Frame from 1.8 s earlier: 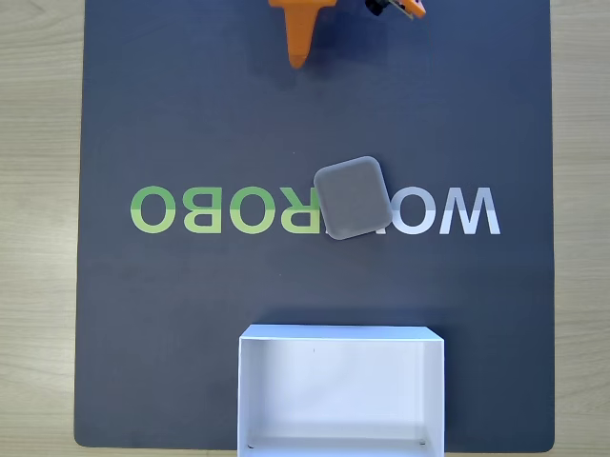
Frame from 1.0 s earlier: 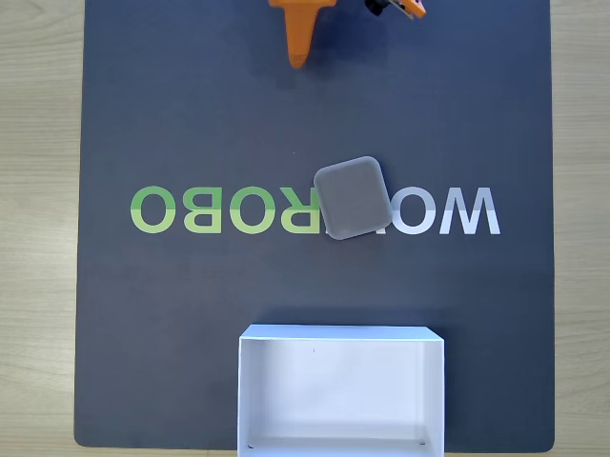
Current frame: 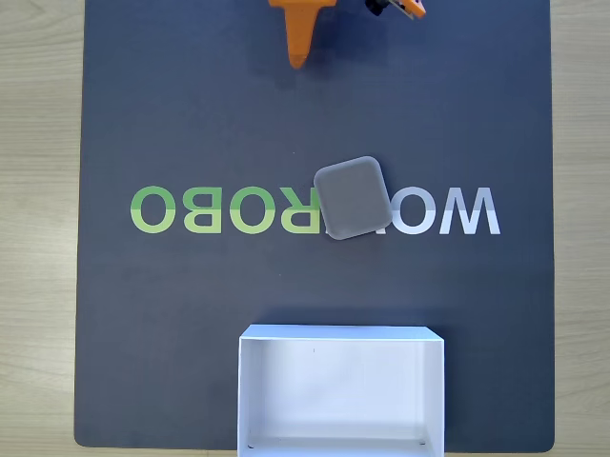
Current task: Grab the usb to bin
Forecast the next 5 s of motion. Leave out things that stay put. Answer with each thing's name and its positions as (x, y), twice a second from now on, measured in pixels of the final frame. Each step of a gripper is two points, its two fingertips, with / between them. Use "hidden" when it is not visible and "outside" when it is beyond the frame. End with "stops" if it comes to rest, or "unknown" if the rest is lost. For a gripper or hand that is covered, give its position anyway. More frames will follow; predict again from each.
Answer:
gripper: (299, 66)/(299, 68) (299, 66)/(299, 68) (299, 66)/(299, 68) (299, 66)/(299, 68) (299, 66)/(299, 68) (299, 66)/(299, 68) (299, 66)/(299, 68) (298, 94)/(298, 95) (329, 143)/(330, 146) (350, 147)/(357, 171) (344, 156)/(375, 240)

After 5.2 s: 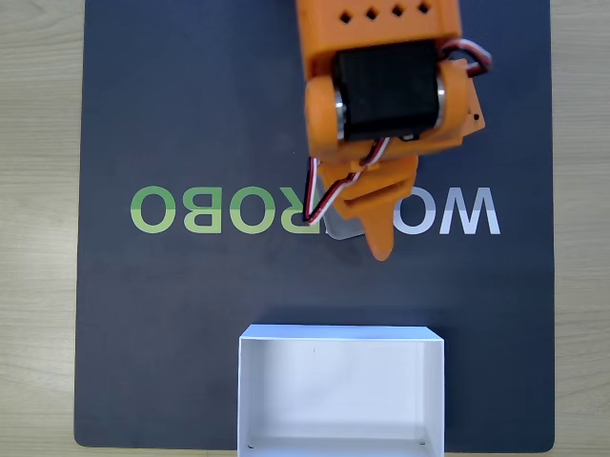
gray rounded square case: (353, 198) (353, 198) (353, 198) (352, 194) (375, 218) (277, 181) (235, 333) (265, 380) (307, 387) (348, 395) (368, 403)
gripper: (342, 154)/(372, 239) (340, 174)/(368, 251) (340, 169)/(367, 246) (338, 172)/(355, 221) (354, 193)/(379, 251) (290, 138)/(309, 196) (236, 296)/(237, 380) (300, 377)/(302, 455) (351, 370)/(362, 440) (353, 369)/(365, 439) (350, 347)/(365, 421)

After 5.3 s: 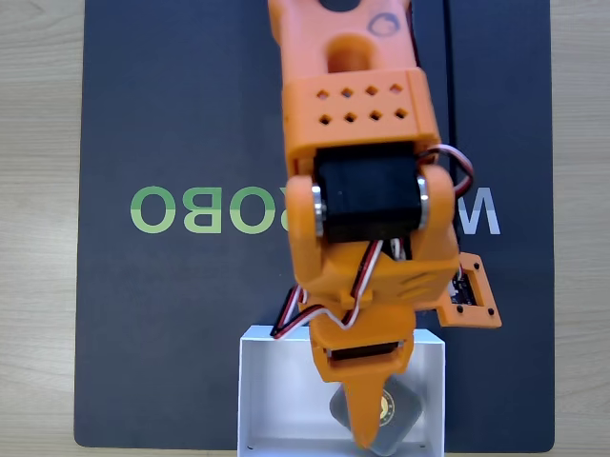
gripper: (350, 344)/(368, 433) (351, 352)/(368, 442) (304, 346)/(305, 348) (300, 261)/(300, 262) (301, 137)/(301, 138) (334, 65)/(335, 66) (328, 77)/(328, 77) (324, 65)/(324, 66) stops

